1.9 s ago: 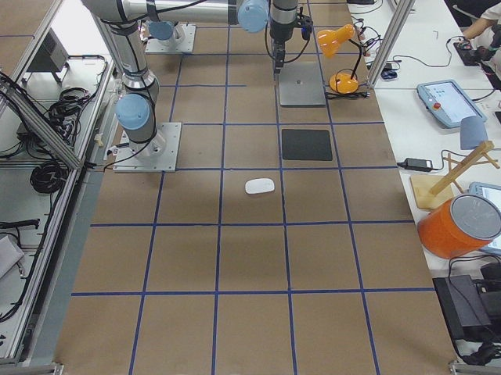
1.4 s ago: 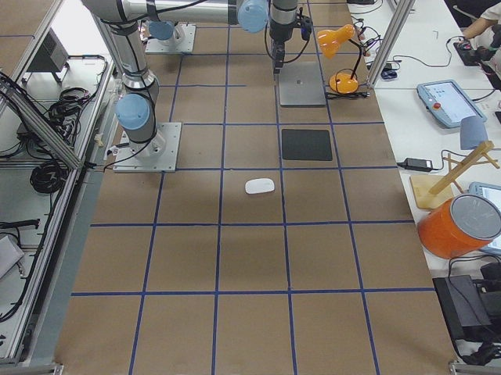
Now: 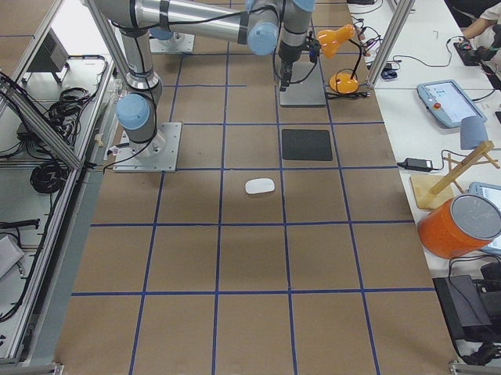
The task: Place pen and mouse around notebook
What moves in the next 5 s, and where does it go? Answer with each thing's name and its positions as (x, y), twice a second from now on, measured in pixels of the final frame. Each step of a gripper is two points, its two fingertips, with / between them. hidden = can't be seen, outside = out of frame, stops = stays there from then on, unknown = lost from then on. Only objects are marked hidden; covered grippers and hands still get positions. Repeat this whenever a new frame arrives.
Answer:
white computer mouse: (260, 186) (260, 186) (260, 186) (260, 186) (260, 186) (265, 182) (273, 175) (282, 169) (293, 157) (307, 141) (309, 138)
pink pen: hidden (257, 13) (257, 13) (257, 13) (257, 13) (257, 13) (257, 13) (257, 13) (259, 11) (263, 8) (271, 15)
robot's left gripper: outside outside outside outside/(259, 5) (259, 4)/(260, 11) (258, 9)/(259, 15) (258, 12)/(259, 16) (257, 12)/(258, 15) (257, 13)/(257, 15) (261, 9)/(261, 11) (273, 7)/(273, 9)
robot's right gripper: (283, 75)/(282, 91) (282, 114)/(286, 131) (272, 151)/(276, 168) (267, 167)/(269, 185) (263, 174)/(265, 193) (259, 178)/(260, 197) (259, 181)/(259, 195) (271, 174)/(272, 186) (305, 143)/(307, 155) (313, 132)/(313, 143) (305, 134)/(305, 145)

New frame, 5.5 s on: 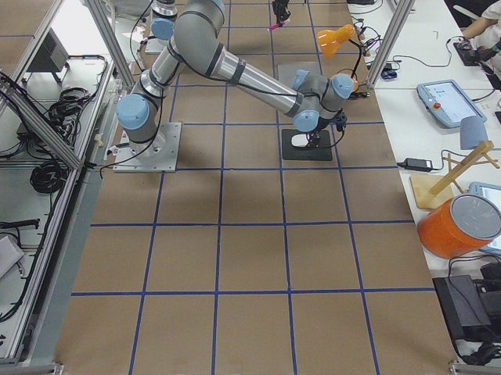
pink pen: (279, 25) (273, 44) (268, 60) (265, 70) (262, 79) (262, 81) stops
robot's left gripper: (278, 25)/(280, 27) (274, 45)/(276, 46) (264, 59)/(267, 60) (263, 68)/(266, 69) (261, 78)/(264, 78) (260, 82)/(264, 82) (260, 82)/(264, 83) (261, 72)/(274, 76) (270, 47)/(282, 54) (278, 11)/(283, 22) outside/(278, 6)
robot's right gripper: (307, 131)/(307, 147) (311, 115)/(313, 132) (294, 71)/(299, 86) (276, 52)/(280, 68) (285, 54)/(290, 70) (285, 55)/(290, 70) (283, 56)/(288, 71) stops

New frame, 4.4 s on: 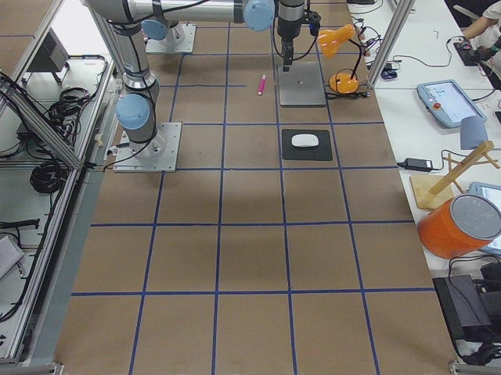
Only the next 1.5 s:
robot's left gripper: (277, 18)/(284, 29) outside/(279, 8) outside/(274, 3) outside

